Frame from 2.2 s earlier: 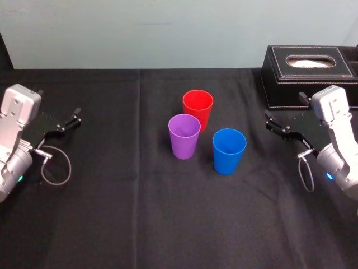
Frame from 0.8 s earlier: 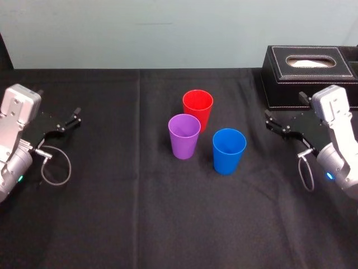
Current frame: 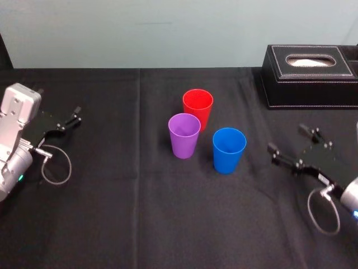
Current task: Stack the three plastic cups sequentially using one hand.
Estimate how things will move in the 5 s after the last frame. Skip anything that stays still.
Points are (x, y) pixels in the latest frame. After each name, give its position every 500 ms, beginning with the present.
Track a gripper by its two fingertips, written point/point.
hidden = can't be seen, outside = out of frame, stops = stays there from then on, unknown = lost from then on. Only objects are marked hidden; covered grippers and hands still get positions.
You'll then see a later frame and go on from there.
blue plastic cup: (228, 151) (228, 151) (228, 151) (228, 151) (228, 151) (228, 151) (228, 151) (228, 151) (228, 151) (231, 128) (221, 97)
robot's right gripper: (269, 142)/(298, 126) (252, 169)/(277, 150) (232, 170)/(257, 148) (221, 158)/(247, 139) (214, 149)/(239, 131) (212, 146)/(238, 128) (208, 146)/(234, 129) (208, 146)/(234, 129) (211, 144)/(231, 130) (214, 121)/(234, 109) (201, 83)/(221, 72)

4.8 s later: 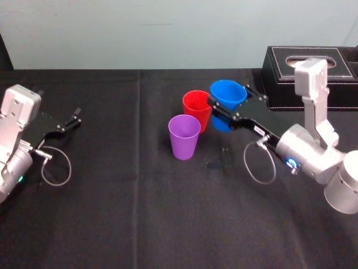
blue plastic cup: (227, 104) (211, 85) (204, 79) (202, 82) (200, 85) (198, 90) (198, 96) (197, 100) (197, 107) stops
robot's right gripper: (209, 94)/(229, 83) (190, 70)/(210, 60) (184, 65)/(203, 56) (180, 69)/(199, 59) (182, 73)/(201, 63) (182, 79)/(201, 70) (182, 86)/(201, 76) (181, 91)/(199, 80) (178, 92)/(203, 78) (186, 87)/(212, 73) (205, 97)/(232, 81)

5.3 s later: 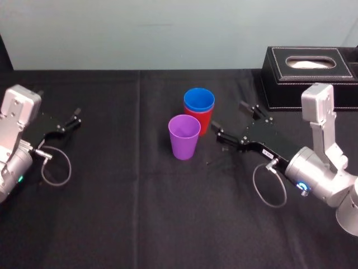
purple plastic cup: (184, 136) (184, 136) (184, 136) (184, 136) (184, 136) (184, 136) (184, 136) (184, 136) (184, 136) (185, 124) (185, 112)
robot's right gripper: (212, 119)/(239, 102) (200, 143)/(226, 124) (184, 147)/(210, 128) (175, 141)/(201, 123) (169, 136)/(195, 118) (169, 134)/(196, 116) (168, 133)/(195, 115) (167, 134)/(193, 117) (167, 133)/(192, 117) (171, 130)/(191, 118) (171, 108)/(191, 95)

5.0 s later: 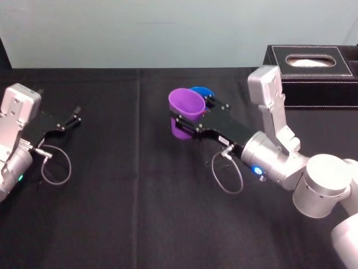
purple plastic cup: (185, 112) (192, 95) (198, 77) (201, 76) (201, 80) (200, 86) (198, 93) (198, 95) (198, 98) (199, 104) (199, 104)
robot's right gripper: (171, 108)/(191, 95) (173, 74)/(194, 62) (184, 67)/(206, 56) (187, 69)/(208, 60) (188, 73)/(209, 63) (187, 80)/(207, 70) (185, 85)/(205, 75) (184, 88)/(204, 78) (182, 89)/(207, 77) (182, 91)/(210, 76) (210, 96)/(240, 85)

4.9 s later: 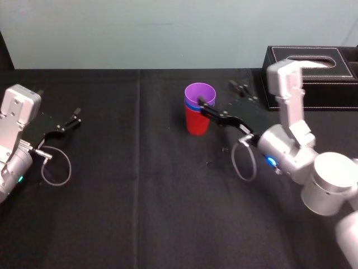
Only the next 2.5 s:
robot's right gripper: (202, 95)/(232, 83) (237, 107)/(269, 99) (247, 107)/(280, 101) stops

